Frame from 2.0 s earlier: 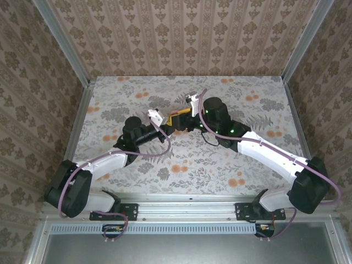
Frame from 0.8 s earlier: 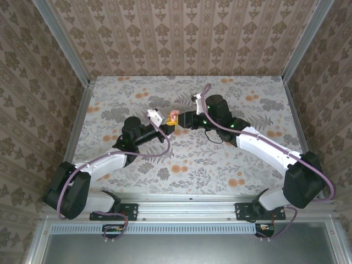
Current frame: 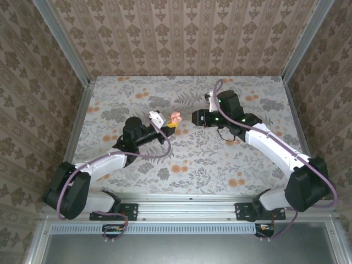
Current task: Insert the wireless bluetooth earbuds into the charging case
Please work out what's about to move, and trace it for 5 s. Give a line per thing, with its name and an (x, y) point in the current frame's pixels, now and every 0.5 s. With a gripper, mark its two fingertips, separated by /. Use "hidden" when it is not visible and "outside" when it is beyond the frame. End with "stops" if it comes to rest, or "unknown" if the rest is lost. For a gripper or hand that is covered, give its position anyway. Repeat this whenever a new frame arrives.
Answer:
pink charging case: (176, 117) (177, 125) (176, 124) (174, 125) (171, 125) (171, 125) (171, 125) (171, 125) (170, 125) (169, 126) (171, 129)
pink earbud: (236, 141) (236, 141) (236, 141) (236, 141) (236, 141) hidden hidden hidden hidden hidden (209, 124)
pink earbud: (174, 118) (175, 127) (174, 126) (172, 126) (170, 126) (170, 126) (170, 126) (169, 126) (169, 126) (168, 127) (169, 130)
robot's left gripper: (176, 121)/(177, 123) (176, 128)/(178, 131) (175, 127)/(176, 130) (171, 128)/(173, 131) (170, 128)/(172, 130) (170, 128)/(172, 130) (170, 128)/(172, 130) (170, 128)/(172, 130) (170, 128)/(172, 131) (168, 129)/(170, 131) (170, 132)/(172, 134)
robot's right gripper: (191, 117)/(198, 117) (230, 131)/(238, 132) (233, 136)/(238, 143) (238, 132)/(239, 140) (236, 131)/(236, 137) (235, 133)/(235, 139) (235, 138)/(235, 144) (236, 140)/(236, 144) (236, 141)/(236, 143) (227, 135)/(228, 138) (211, 121)/(212, 123)

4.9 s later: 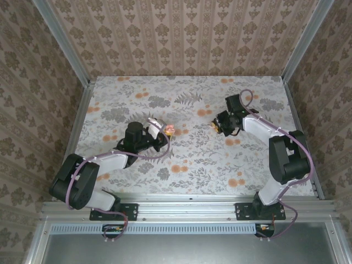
pink charging case: (169, 129) (175, 128) (179, 128) (180, 125) (181, 121) (180, 119) (180, 119) (180, 118) stops
pink earbud: (210, 125) (202, 116) hidden hidden hidden hidden hidden hidden hidden hidden hidden
pink earbud: (168, 130) (174, 129) (178, 128) (179, 125) (179, 121) (179, 119) (179, 119) (179, 118) hidden hidden (179, 116)
robot's left gripper: (169, 132)/(171, 134) (175, 131)/(177, 133) (179, 131)/(180, 133) (180, 129)/(181, 131) (181, 125)/(182, 126) (181, 123)/(182, 125) (181, 123)/(182, 125) (181, 121)/(182, 123) stops
robot's right gripper: (213, 126)/(215, 128) (205, 113)/(207, 115) (194, 110)/(197, 110) (186, 115)/(189, 113) (186, 115)/(189, 114) (184, 114)/(187, 113) (183, 115)/(186, 113) (182, 116)/(184, 114) (179, 119)/(183, 114) (179, 119)/(185, 113) (181, 113)/(188, 109)

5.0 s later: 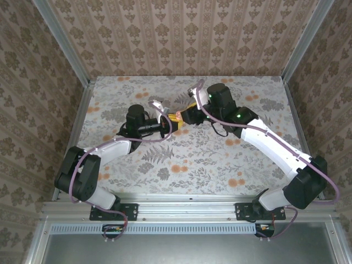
pink charging case: (181, 116) (181, 117) (181, 116) (181, 116) (183, 120) (184, 125) (184, 126) (184, 128) (190, 130) (194, 134) (192, 140)
pink earbud: hidden (183, 117) (183, 117) (183, 117) (185, 121) (186, 127) (186, 129) hidden hidden hidden hidden
pink earbud: (179, 116) (179, 117) (179, 116) (179, 116) (181, 121) (182, 126) (182, 127) hidden hidden hidden hidden
robot's left gripper: (181, 120)/(182, 122) (181, 120)/(182, 122) (181, 120)/(182, 122) (181, 120)/(182, 123) (182, 122)/(182, 125) (184, 129)/(184, 133) (184, 129)/(184, 132) (183, 130)/(183, 133) (189, 136)/(191, 136) (193, 138)/(195, 137) (191, 143)/(195, 141)
robot's right gripper: (181, 113)/(188, 109) (186, 109)/(193, 108) (184, 117)/(192, 116) (186, 116)/(193, 116) (193, 126)/(203, 113) (189, 138)/(193, 121) (187, 141)/(188, 126) (193, 138)/(194, 122) (202, 136)/(211, 125) (208, 136)/(220, 129) (210, 139)/(222, 133)

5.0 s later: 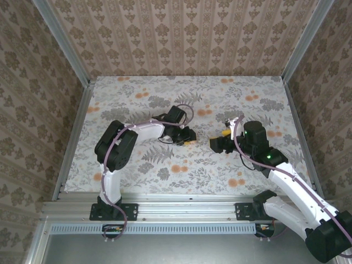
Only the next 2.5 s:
robot's left gripper: (191, 142)/(195, 141) (181, 141)/(191, 138) (126, 114)/(146, 112) (96, 135)/(116, 132) (103, 130)/(122, 128) (102, 127)/(121, 125)
robot's right gripper: (210, 139)/(222, 133) (210, 138)/(224, 132) (225, 121)/(244, 119) (237, 124)/(257, 125) (234, 124)/(252, 124) (234, 123)/(253, 123)

